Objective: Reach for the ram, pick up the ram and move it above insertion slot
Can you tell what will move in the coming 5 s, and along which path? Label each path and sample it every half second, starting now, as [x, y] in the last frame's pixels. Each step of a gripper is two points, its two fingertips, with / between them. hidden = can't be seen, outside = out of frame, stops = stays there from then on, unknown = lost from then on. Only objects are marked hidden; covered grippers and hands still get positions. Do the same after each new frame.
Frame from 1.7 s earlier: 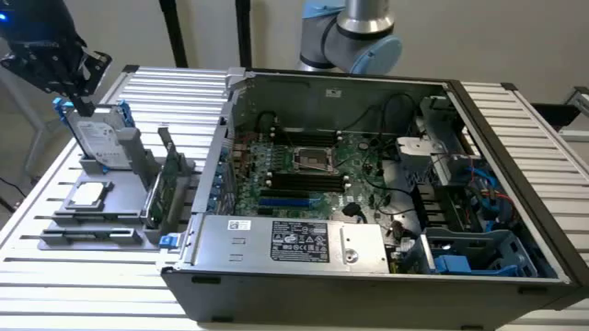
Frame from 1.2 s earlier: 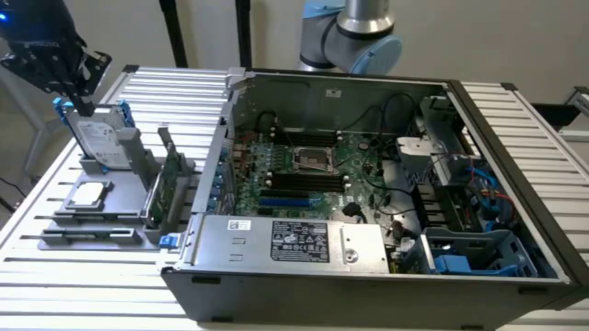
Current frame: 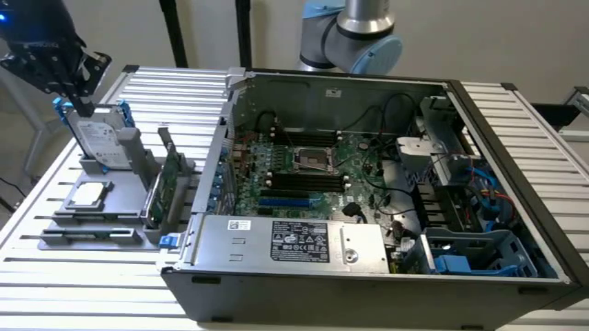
black robot gripper: [86, 116]/[90, 109] [79, 125]/[84, 119] [71, 135]/[76, 129] [63, 146]/[68, 140] [60, 150]/[65, 143] [57, 154]/[63, 147] [54, 158]/[60, 150] stops

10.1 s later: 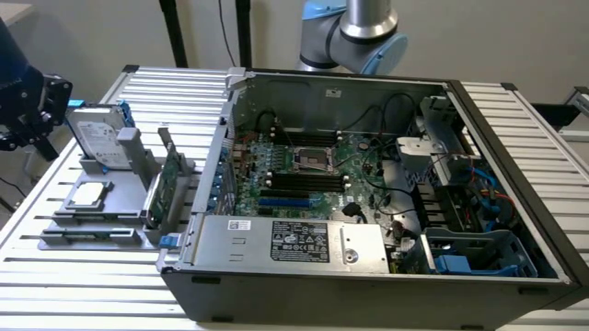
black robot gripper: [51, 161]/[54, 155] [51, 161]/[55, 156] [52, 162]/[56, 156] [54, 163]/[58, 157] [55, 164]/[60, 158] [56, 165]/[62, 159] [57, 165]/[62, 159] [57, 165]/[62, 160] [57, 166]/[63, 160] [56, 169]/[63, 159] [57, 175]/[66, 159]

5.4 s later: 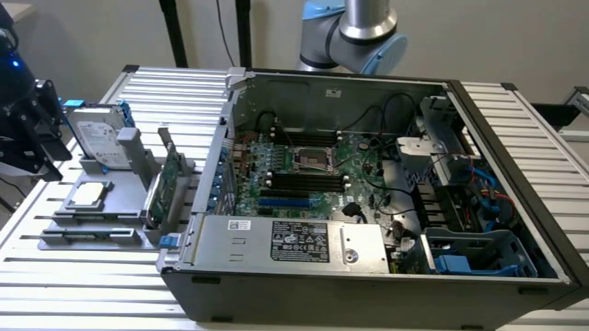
black robot gripper: [58, 179]/[68, 159] [61, 184]/[71, 164] [64, 189]/[74, 169] [67, 194]/[77, 174] [70, 199]/[79, 179] [73, 205]/[80, 184] [76, 210]/[82, 189] [78, 215]/[85, 194] [80, 220]/[88, 199] [82, 225]/[91, 204] [84, 230]/[94, 208]

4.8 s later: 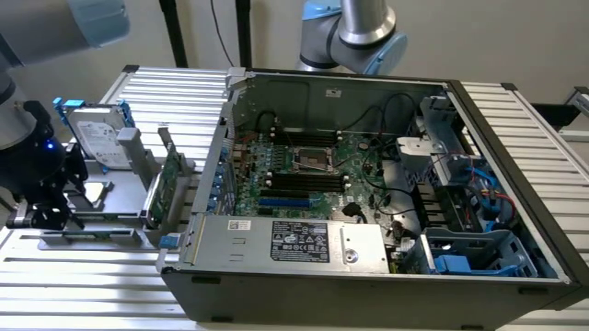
black robot gripper: [83, 228]/[93, 207] [86, 232]/[95, 211] [88, 236]/[97, 215] [90, 239]/[99, 219] [92, 242]/[100, 221] stops

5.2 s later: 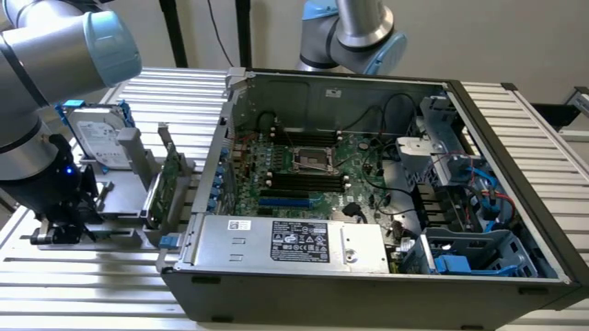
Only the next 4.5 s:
green RAM stick: [89, 234] [89, 233] [89, 232] [89, 231] [89, 231] [88, 231] [86, 228] [82, 222] [77, 215] [72, 206]
black robot gripper: [95, 241]/[102, 222] [96, 238]/[101, 225] [97, 234]/[100, 228] [97, 233]/[99, 229] [96, 233]/[99, 228] [96, 233]/[99, 228] [93, 229]/[96, 224] [89, 224]/[92, 220] [84, 216]/[86, 211] [78, 206]/[81, 201]

